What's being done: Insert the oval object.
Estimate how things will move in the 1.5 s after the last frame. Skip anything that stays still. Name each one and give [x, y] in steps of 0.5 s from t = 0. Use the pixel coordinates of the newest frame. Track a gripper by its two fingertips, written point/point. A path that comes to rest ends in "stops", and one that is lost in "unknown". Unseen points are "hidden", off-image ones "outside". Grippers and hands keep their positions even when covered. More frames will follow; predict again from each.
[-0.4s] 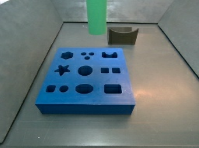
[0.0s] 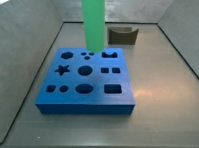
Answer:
green oval peg: [94, 24] [77, 46] [78, 52] [79, 58]
robot gripper: outside [61, 36]/[90, 36] [63, 43]/[91, 44] [64, 51]/[91, 51]

